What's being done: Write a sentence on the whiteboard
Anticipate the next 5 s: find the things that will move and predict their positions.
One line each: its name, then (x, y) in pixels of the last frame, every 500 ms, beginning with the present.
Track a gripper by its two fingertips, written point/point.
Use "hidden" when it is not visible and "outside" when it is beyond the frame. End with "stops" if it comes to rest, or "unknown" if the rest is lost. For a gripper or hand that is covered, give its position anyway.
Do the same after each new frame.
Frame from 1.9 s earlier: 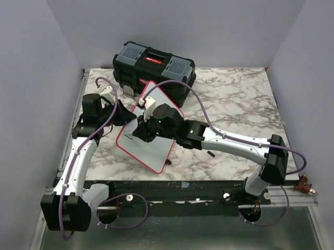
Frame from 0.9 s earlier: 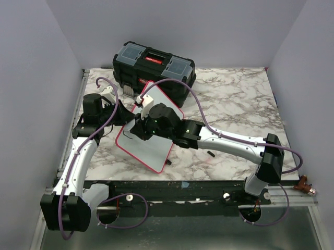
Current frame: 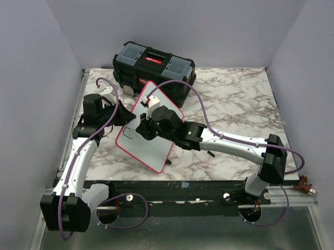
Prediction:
whiteboard marker: (139, 131) (138, 134) (136, 137) (136, 137) (141, 135) (147, 134) (150, 131) (147, 129) (142, 126) (145, 128) (148, 131)
robot's right gripper: (137, 130)/(138, 129) (135, 134)/(136, 133) (134, 137)/(135, 136) (135, 135)/(136, 134) (139, 133)/(140, 132) (146, 132)/(147, 132) (149, 129)/(150, 128) (145, 127)/(146, 126) (141, 124)/(142, 123) (142, 126)/(143, 125) (146, 130)/(147, 129)

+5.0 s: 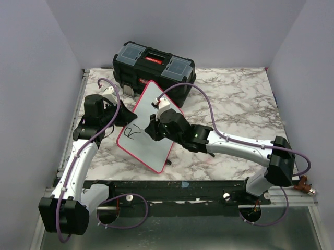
whiteboard marker: (148, 131) (146, 128) (142, 126) (140, 126) (141, 124) (143, 125) (151, 121) (154, 112) (149, 113) (147, 114) (146, 115)
robot's right gripper: (146, 130)/(147, 129) (145, 127)/(146, 127) (141, 123)/(142, 122) (138, 124)/(139, 124) (139, 123)/(140, 122) (140, 122)/(141, 122) (151, 119)/(152, 118) (153, 111)/(154, 110) (147, 111)/(148, 111) (145, 113)/(146, 112) (145, 115)/(145, 114)

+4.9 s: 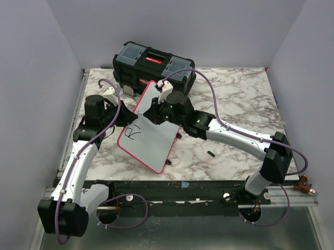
whiteboard marker: (146, 115) (148, 117) (149, 117) (151, 117) (152, 118) (154, 121) (157, 115) (156, 110) (153, 111) (153, 108) (152, 107)
robot's right gripper: (144, 114)/(145, 114) (146, 118)/(147, 117) (148, 115)/(149, 115) (149, 115)/(150, 115) (150, 117)/(151, 117) (149, 121)/(150, 120) (155, 112)/(156, 112) (155, 108)/(156, 108) (152, 109)/(153, 108) (152, 108)/(153, 108) (152, 104)/(153, 104)

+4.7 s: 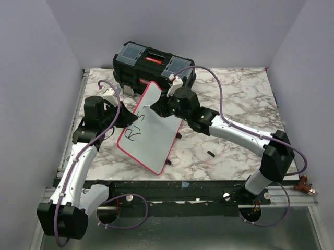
whiteboard marker: (153, 107) (152, 107) (150, 107) (151, 109) (154, 112) (155, 110) (158, 106) (164, 107) (176, 115) (176, 123) (175, 128)
robot's right gripper: (152, 106)/(153, 106) (151, 103)/(152, 103) (148, 106)/(149, 105) (150, 109)/(151, 109) (152, 111)/(153, 111) (155, 110)/(156, 110) (155, 103)/(156, 103) (166, 102)/(168, 102) (175, 114)/(176, 114) (175, 122)/(176, 122) (174, 127)/(175, 127)

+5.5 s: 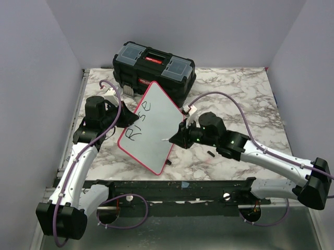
whiteboard marker: (171, 140) (160, 151) (154, 154) (149, 151) (148, 152) (148, 156) (152, 161) (154, 157) (155, 153) (156, 149) (155, 146)
robot's right gripper: (170, 139)/(171, 139) (159, 149)/(159, 148) (152, 152)/(152, 151) (147, 149)/(148, 148) (146, 152)/(146, 151) (146, 155)/(147, 154) (151, 158)/(151, 157) (152, 154)/(153, 153) (153, 151)/(154, 150) (155, 148)/(156, 147) (154, 142)/(155, 142)

